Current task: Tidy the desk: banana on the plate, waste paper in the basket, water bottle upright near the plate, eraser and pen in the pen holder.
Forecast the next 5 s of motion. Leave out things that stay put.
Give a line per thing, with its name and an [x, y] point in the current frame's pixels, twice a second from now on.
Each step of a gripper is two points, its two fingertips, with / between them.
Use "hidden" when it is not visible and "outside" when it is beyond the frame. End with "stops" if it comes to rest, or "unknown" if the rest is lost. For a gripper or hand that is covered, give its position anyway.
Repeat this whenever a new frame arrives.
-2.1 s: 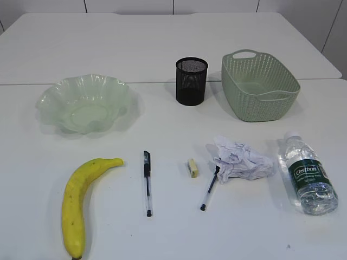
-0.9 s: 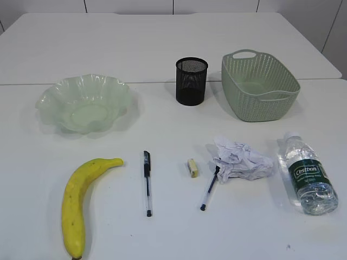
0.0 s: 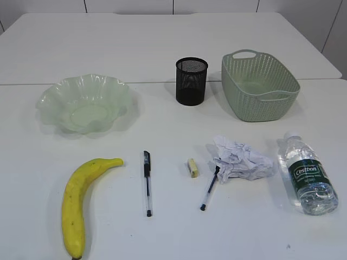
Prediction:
robot's left gripper: outside outside outside outside outside outside outside outside outside/[1, 126] [16, 147]/[43, 153] [36, 166]/[62, 170]

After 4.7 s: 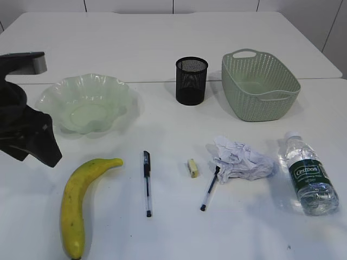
yellow banana: [78, 199] [78, 199] [78, 199] [80, 200] [79, 200] [77, 200] [75, 201] [73, 199] [82, 161] [94, 73] [92, 46]
robot's left gripper: [25, 153]/[52, 158] [41, 172]/[66, 177] [51, 182]/[76, 186] [63, 193]/[87, 198] [63, 188]/[85, 194] [64, 194]/[86, 200] [66, 198]/[86, 203] [71, 198]/[81, 201] [81, 164]/[90, 166] [96, 66]/[105, 68] [90, 35]/[99, 40]

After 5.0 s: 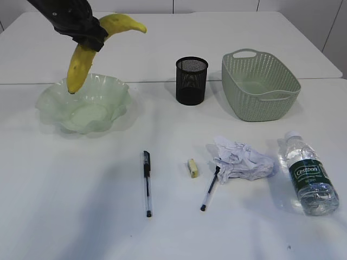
yellow banana: [92, 44] [87, 67] [84, 84] [86, 84] [90, 87] [96, 98] [94, 98] [92, 98] stops
robot's left gripper: [90, 37]/[99, 42] [73, 58]/[82, 62] [81, 77]/[90, 80] [83, 77]/[93, 81] [84, 75]/[95, 79] [83, 74]/[97, 79] [80, 80]/[95, 85] [73, 66]/[88, 72] [71, 71]/[86, 76] stops
robot's right gripper: outside outside outside outside outside [331, 151]/outside [295, 156]/[322, 154] [272, 159]/[291, 148] [252, 169]/[263, 150] [251, 171]/[260, 150] [237, 167]/[245, 145]

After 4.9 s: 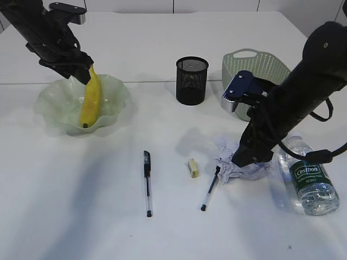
crumpled white paper: [241, 162] [242, 166] [242, 169] [236, 130] [229, 77] [226, 40] [244, 62] [258, 80] [254, 84] [250, 87] [248, 88]
robot's left gripper: [73, 72]/[88, 77] [73, 73]/[88, 78] [73, 73]/[88, 78] [72, 79]/[85, 84] [75, 81]/[87, 84] [77, 83]/[89, 86] [78, 85]/[89, 87] [79, 85]/[90, 87] [79, 88]/[89, 90] [77, 79]/[87, 82] [50, 6]/[62, 9]
robot's right gripper: [237, 164]/[245, 143] [237, 174]/[244, 153] [238, 174]/[243, 160] [239, 166]/[240, 165] [223, 95]/[223, 94] [228, 26]/[228, 25] [265, 45]/[266, 45] [258, 78]/[259, 78] [253, 79]/[264, 77] [255, 71]/[266, 68] [263, 53]/[275, 50]

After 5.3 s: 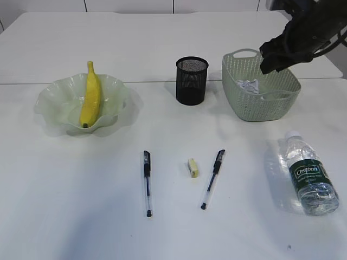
robot's right gripper: [263, 72]/[275, 69] [265, 85]/[278, 84] [262, 88]/[274, 88] [261, 91]/[274, 92] [263, 99]/[277, 100] [279, 100]/[310, 103] [287, 128]/[320, 131] [295, 139]/[328, 141] [293, 148]/[326, 149] [295, 148]/[328, 149] [296, 148]/[329, 149]

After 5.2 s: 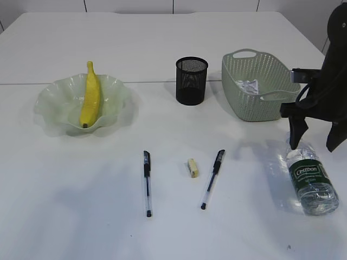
water bottle with green label: [309, 175] [309, 175] [309, 175] [309, 175] [310, 175] [309, 173] [300, 156] [281, 129] [262, 106] [233, 60] [219, 36]
robot's right gripper: [295, 148]/[328, 150] [294, 151]/[327, 153] [290, 164]/[322, 167] [289, 168]/[321, 170] [286, 175]/[318, 177] [291, 175]/[313, 176] [286, 159]/[306, 161] [265, 128]/[284, 131] [247, 106]/[265, 108] [212, 50]/[227, 55] outside

